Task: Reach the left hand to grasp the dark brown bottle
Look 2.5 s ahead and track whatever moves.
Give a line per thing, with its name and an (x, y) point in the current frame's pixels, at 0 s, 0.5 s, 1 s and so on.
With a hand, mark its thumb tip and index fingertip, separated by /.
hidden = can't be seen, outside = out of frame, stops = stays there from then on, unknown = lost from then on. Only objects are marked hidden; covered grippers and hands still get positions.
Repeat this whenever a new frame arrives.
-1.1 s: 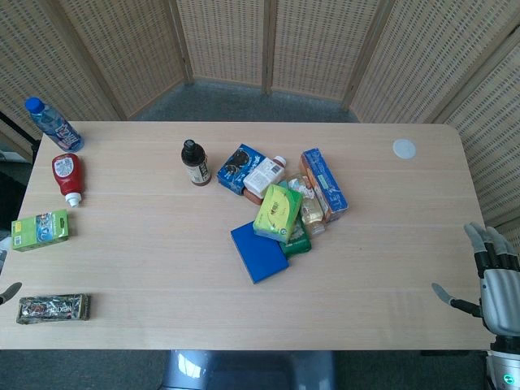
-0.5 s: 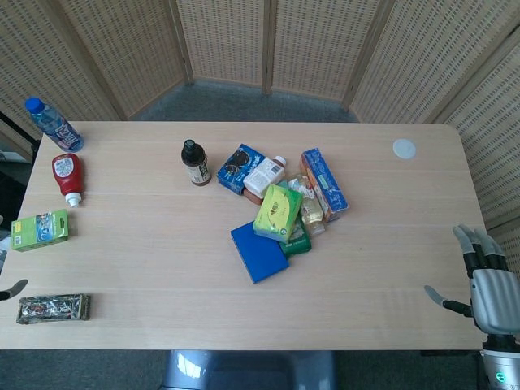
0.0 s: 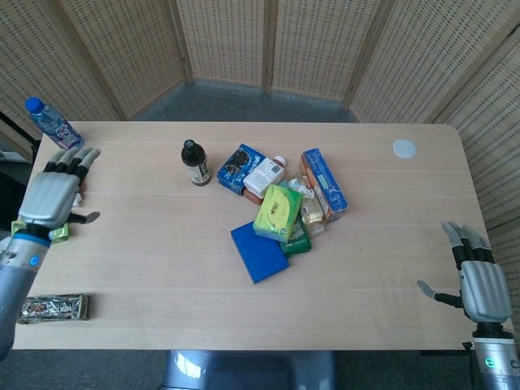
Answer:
dark brown bottle: (196, 163) (196, 163) (196, 163) (196, 163) (193, 163) (190, 150)
left hand: (98, 214)/(99, 151) (167, 178)/(176, 123) (193, 175)/(205, 128) (193, 169)/(203, 139) (190, 166)/(201, 144) (186, 157)/(197, 131)
right hand: (418, 282)/(444, 223) (420, 280)/(447, 223) (427, 275)/(456, 219) stops

